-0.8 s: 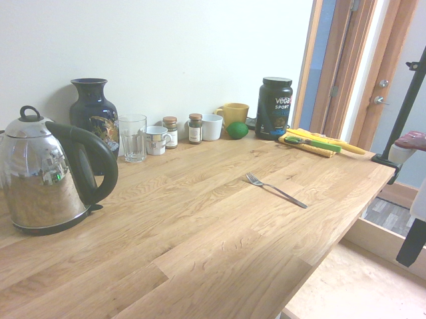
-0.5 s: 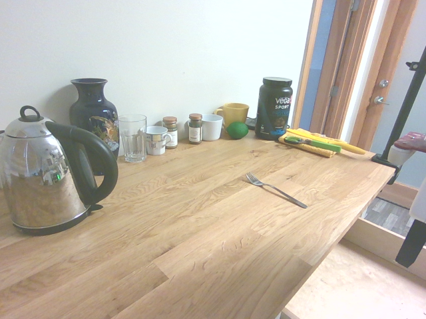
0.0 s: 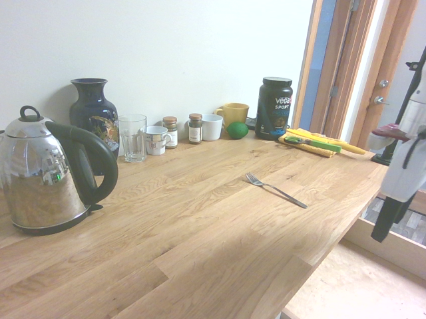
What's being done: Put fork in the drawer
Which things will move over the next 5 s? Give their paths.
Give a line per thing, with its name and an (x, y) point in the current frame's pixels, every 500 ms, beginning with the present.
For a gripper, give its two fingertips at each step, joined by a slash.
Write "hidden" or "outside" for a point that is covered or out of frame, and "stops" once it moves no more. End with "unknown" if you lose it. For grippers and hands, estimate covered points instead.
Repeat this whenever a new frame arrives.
robot gripper: (376, 240)/(395, 222) (340, 211)/(360, 197) (310, 194)/(331, 183) (286, 188)/(308, 179) (275, 192)/(297, 183) (266, 194)/(288, 184) (260, 192)/(282, 183) (260, 190)/(279, 183) (265, 190)/(277, 185) (269, 190)/(274, 187) (269, 187)/(272, 185)

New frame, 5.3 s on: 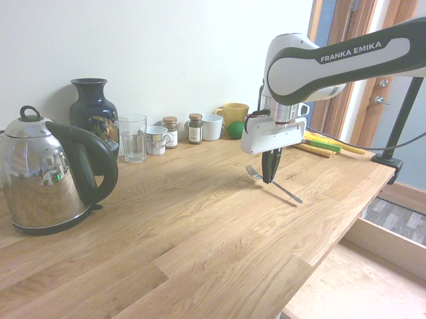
silver fork: (272, 182) (277, 171) (301, 175) (344, 198) (401, 235) (425, 266) (419, 284) (401, 297) (390, 307) (386, 313) (383, 316)
robot gripper: (267, 183)/(270, 181) (271, 172)/(275, 170) (295, 177)/(298, 175) (337, 199)/(340, 196) (389, 229)/(392, 226) outside (417, 287)/(420, 284) (395, 300)/(398, 297) (384, 309)/(387, 306) (380, 315)/(384, 311) (377, 318)/(382, 314)

